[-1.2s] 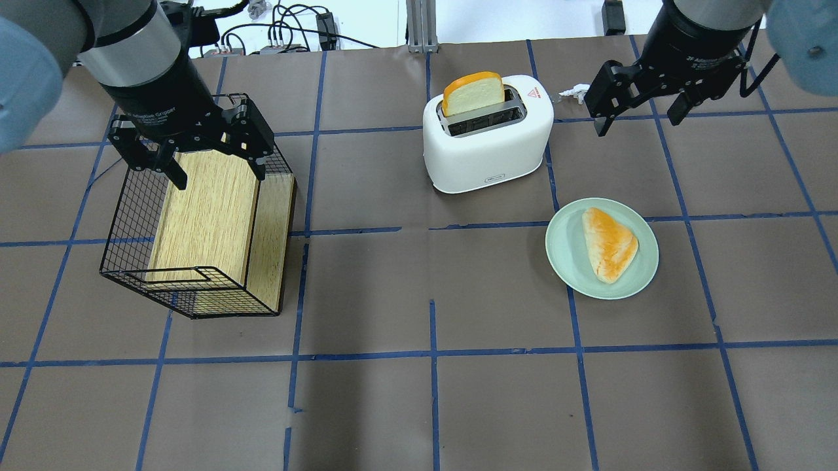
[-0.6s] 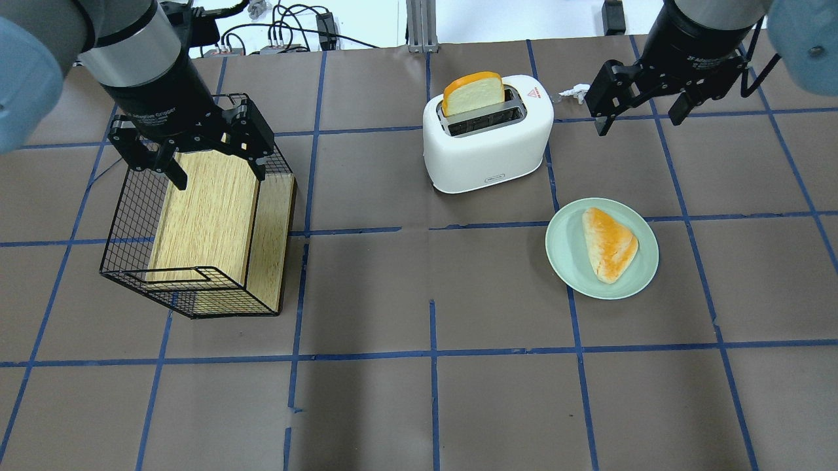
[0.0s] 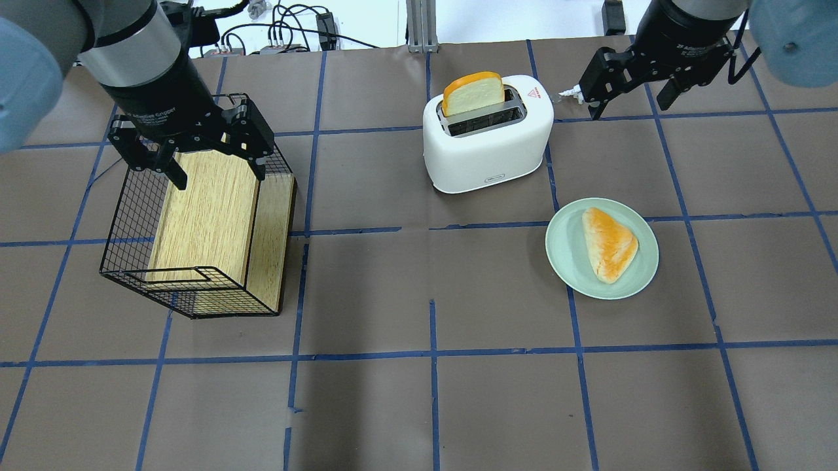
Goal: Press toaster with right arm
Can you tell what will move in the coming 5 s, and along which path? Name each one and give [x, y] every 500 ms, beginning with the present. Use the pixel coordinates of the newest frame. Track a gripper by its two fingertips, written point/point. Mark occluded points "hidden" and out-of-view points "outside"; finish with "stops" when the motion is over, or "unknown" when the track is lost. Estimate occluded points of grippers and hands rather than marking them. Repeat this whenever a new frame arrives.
right gripper: [594, 118]/[663, 107] [589, 107]/[635, 101] [584, 97]/[607, 95] [576, 90]/[581, 92] [560, 96]/[566, 97] [553, 98]/[558, 99] [552, 97]/[557, 99] [551, 101]/[556, 103] [550, 107]/[555, 110] [549, 113]/[554, 116] [549, 114]/[554, 116]

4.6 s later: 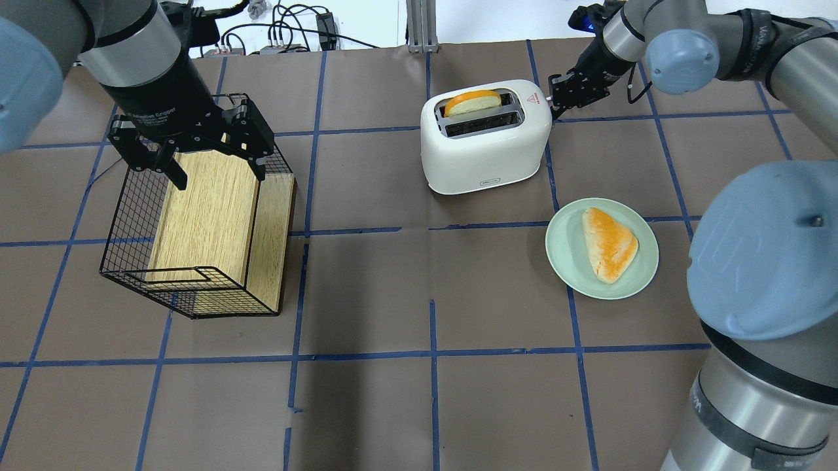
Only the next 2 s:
right gripper: [549, 114]/[554, 116] [549, 114]/[554, 116] [573, 80]/[599, 76] [585, 66]/[633, 54] [589, 62]/[651, 44]

